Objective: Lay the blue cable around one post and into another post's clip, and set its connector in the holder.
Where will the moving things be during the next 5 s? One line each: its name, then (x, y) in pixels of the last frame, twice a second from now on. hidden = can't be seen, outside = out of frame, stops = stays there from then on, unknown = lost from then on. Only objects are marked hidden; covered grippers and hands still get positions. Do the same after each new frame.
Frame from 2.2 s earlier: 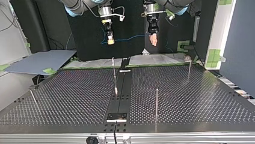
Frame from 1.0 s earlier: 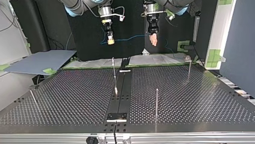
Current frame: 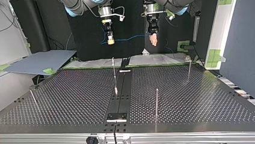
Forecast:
blue cable: (133, 37) (133, 37) (133, 37) (133, 37) (133, 35) (133, 33) (133, 31) (134, 31) (134, 32) (133, 33) (133, 34)
robot's left gripper: (153, 39) (153, 39) (153, 39) (153, 39) (153, 38) (153, 36) (153, 30) (153, 29) (156, 30) (157, 32) (158, 34)
robot's right gripper: (111, 42) (111, 42) (111, 42) (111, 42) (111, 39) (111, 39) (111, 39) (111, 38) (108, 39) (105, 42) (103, 43)

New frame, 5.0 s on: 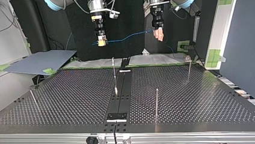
blue cable: (133, 34) (135, 41) (136, 48) (139, 59) (142, 68) (144, 75) (144, 82) (143, 88) (143, 98) (142, 107) (139, 109)
robot's left gripper: (158, 34) (163, 42) (169, 51) (179, 63) (184, 77) (187, 88) (187, 97) (186, 105) (190, 119) (196, 132) (188, 122)
robot's right gripper: (103, 43) (102, 49) (101, 56) (100, 63) (104, 69) (107, 73) (104, 80) (105, 83) (103, 91) (98, 102) (92, 110)

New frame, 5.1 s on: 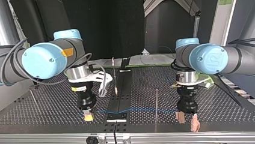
blue cable: (139, 109) (137, 106) (135, 104) (133, 102) (129, 102) (127, 101) (130, 98) (131, 93) (131, 89) (131, 87) (131, 86)
robot's left gripper: (187, 119) (177, 103) (173, 101) stops
robot's right gripper: (91, 112) (83, 125) (87, 117) (83, 112) (74, 107) (72, 101) (79, 88) (87, 74) (87, 65) (87, 55) (88, 43)

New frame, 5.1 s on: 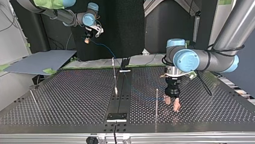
blue cable: (131, 86) (130, 77) (130, 76) (130, 75) (130, 75) (131, 75) (133, 75) (136, 76) (135, 76) stops
robot's left gripper: (172, 101) (172, 101) (172, 101) (172, 101) (172, 101) (171, 100) (168, 98) (166, 97) (165, 97) stops
robot's right gripper: (88, 40) (86, 27) (84, 27) (82, 29) (79, 31) (81, 33) (85, 34) (89, 39) (81, 44) (80, 49) (78, 57)

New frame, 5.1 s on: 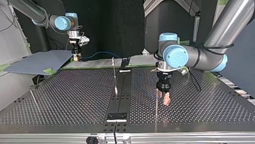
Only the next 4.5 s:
robot's left gripper: (163, 95) (163, 95) (165, 92) (163, 91) (170, 81) (182, 83) (190, 88) (175, 85) (175, 79) (174, 78)
robot's right gripper: (78, 58) (74, 63) (74, 59) (75, 59) (75, 59) (75, 59) stops

